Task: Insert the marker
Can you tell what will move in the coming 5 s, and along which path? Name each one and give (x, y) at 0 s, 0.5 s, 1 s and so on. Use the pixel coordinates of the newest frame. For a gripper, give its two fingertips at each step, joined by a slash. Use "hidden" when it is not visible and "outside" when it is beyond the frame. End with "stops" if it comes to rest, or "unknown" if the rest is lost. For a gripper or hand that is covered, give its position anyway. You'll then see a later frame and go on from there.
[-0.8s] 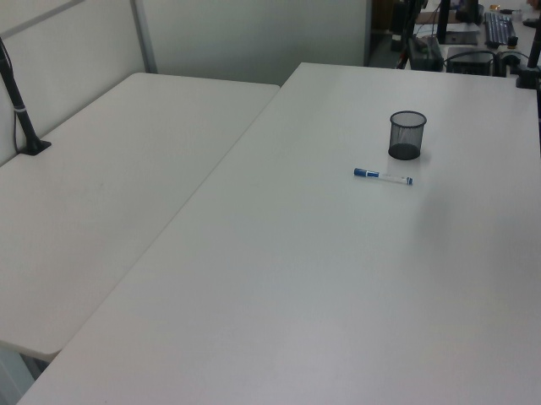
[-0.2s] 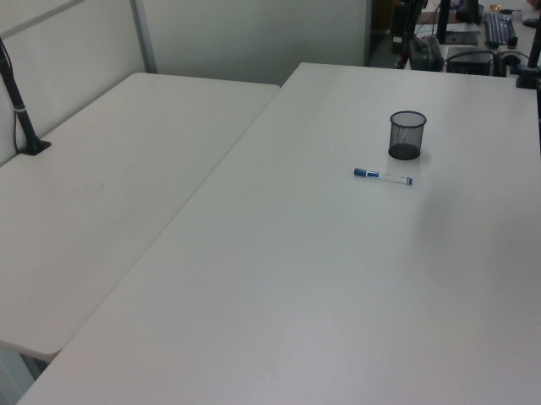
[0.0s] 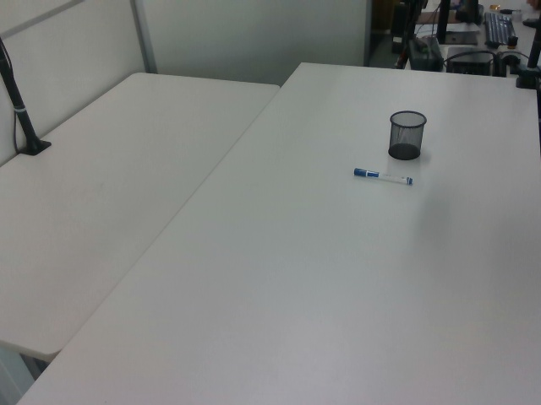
blue and white marker: (383, 176) (383, 176) (383, 176) (383, 176) (383, 176) (383, 168) (385, 112) (404, 85) (408, 91) (405, 116) (405, 128)
gripper: (407, 40)/(396, 53) (407, 39)/(396, 53) (398, 56)/(392, 72) (376, 107)/(368, 127) (368, 156)/(354, 175) (358, 172)/(353, 177) (357, 108)/(353, 110) (390, 65)/(387, 68) (391, 68)/(388, 71) (386, 83)/(383, 86) (391, 73)/(377, 85)

